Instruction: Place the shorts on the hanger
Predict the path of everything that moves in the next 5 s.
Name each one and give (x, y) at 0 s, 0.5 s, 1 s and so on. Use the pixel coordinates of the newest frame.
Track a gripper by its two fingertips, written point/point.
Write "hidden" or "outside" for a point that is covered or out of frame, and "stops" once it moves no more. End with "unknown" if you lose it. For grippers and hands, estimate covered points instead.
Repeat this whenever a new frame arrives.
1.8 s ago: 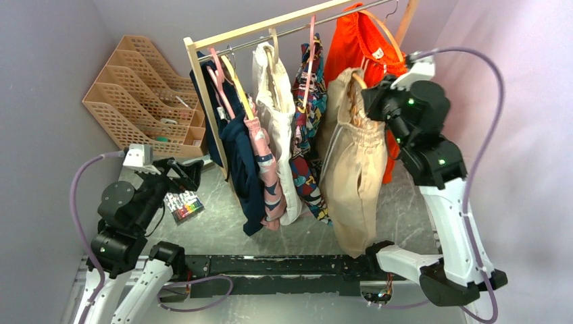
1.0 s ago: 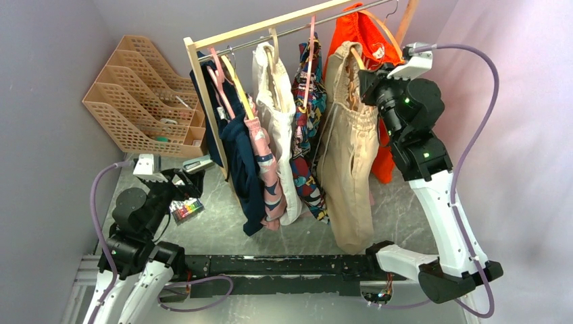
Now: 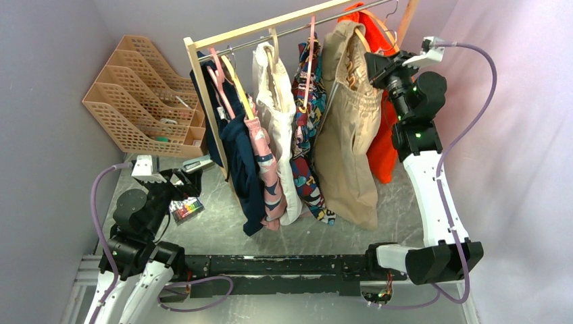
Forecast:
beige shorts: (347, 127) (344, 111) (343, 108) (343, 104) (344, 98) (343, 96) (341, 92) stops
wooden hanger: (369, 52) (368, 39) (362, 38) (363, 32) (364, 27) (361, 25) (358, 21) (353, 20) (350, 27) (347, 26) (342, 28)
robot's right gripper: (369, 54)/(371, 54) (366, 42)/(368, 42) (362, 39)/(364, 39) (362, 35)/(364, 35) (364, 28)/(366, 28) (359, 28)/(361, 28) (359, 18)/(361, 18) (352, 22)/(354, 22) (350, 28)/(351, 28) (347, 25)/(349, 25) (340, 29)/(342, 29)

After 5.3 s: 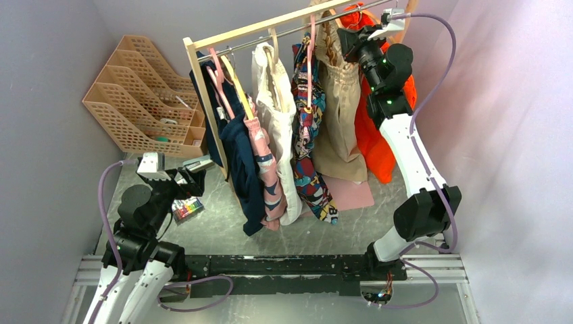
beige shorts: (338, 93) (340, 100) (341, 101) (341, 102) (343, 108) (344, 118) (342, 121) stops
wooden hanger: (341, 29) (346, 36) (347, 39) (349, 41) (353, 43) (354, 46) (350, 47) (348, 47) stops
robot's right gripper: (340, 30)/(342, 30) (339, 35)/(353, 35) (364, 44)/(381, 44) (347, 61)/(362, 61) (356, 63)/(359, 63) (359, 60)/(363, 60) (355, 57)/(359, 57) (352, 64)/(356, 64) (357, 67)/(369, 67) (352, 70)/(364, 70) (365, 89)/(388, 90)

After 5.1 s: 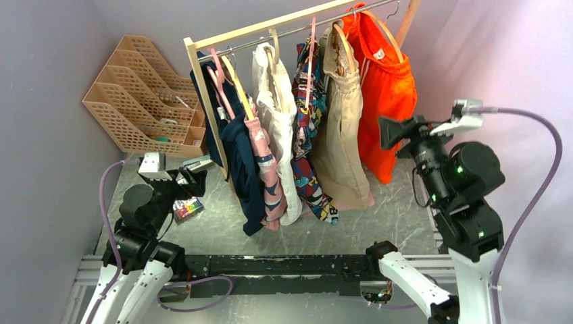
beige shorts: (339, 122) (339, 122) (340, 122) (346, 122) (342, 122) (338, 122) (342, 122) (345, 118) (350, 117) stops
wooden hanger: (345, 46) (345, 46) (345, 46) (348, 47) (346, 47) (344, 46) (347, 46) (368, 41) (371, 38) stops
robot's right gripper: (379, 115)/(401, 117) (341, 163)/(363, 161) (353, 152)/(357, 152) (371, 153)/(371, 153) (360, 147)/(380, 150) (357, 88)/(380, 90) (348, 82)/(358, 83) (369, 71)/(374, 72) (366, 75)/(388, 81) (373, 123)/(388, 126) (369, 145)/(382, 151)

